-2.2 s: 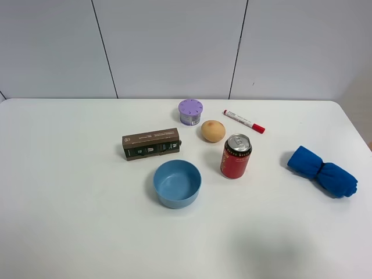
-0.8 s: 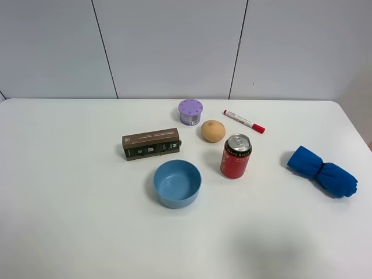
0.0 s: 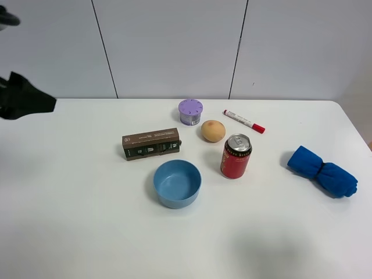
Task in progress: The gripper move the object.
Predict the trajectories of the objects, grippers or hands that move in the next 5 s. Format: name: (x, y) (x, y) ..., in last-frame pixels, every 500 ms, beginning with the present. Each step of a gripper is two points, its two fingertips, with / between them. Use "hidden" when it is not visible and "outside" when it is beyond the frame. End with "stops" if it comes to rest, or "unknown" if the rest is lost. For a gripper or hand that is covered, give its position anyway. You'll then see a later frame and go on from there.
red soda can: (236, 156) (236, 156) (236, 156) (236, 156) (236, 156) (236, 156) (236, 156) (236, 156) (235, 157) (237, 140) (201, 110)
black robot gripper: (51, 107)/(23, 81) (152, 119)/(144, 98) (221, 133)/(227, 115) (243, 147)/(252, 132) (243, 160)/(255, 147) (244, 164)/(255, 151) (245, 166)/(257, 154) (245, 166)/(256, 153) (245, 167)/(251, 153) (250, 147)/(256, 131) (216, 112)/(222, 95)

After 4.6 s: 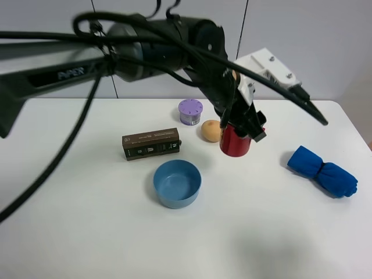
red soda can: (238, 131) (186, 101) (139, 79) (108, 94) (93, 107) (97, 118) (98, 123) stops
black robot gripper: (253, 137)/(259, 120) (202, 102)/(208, 85) (154, 76)/(158, 60) (120, 94)/(123, 80) (104, 109)/(107, 96) (108, 120)/(110, 107) (110, 125)/(112, 113) (111, 127)/(116, 113) (100, 92)/(107, 74) outside outside

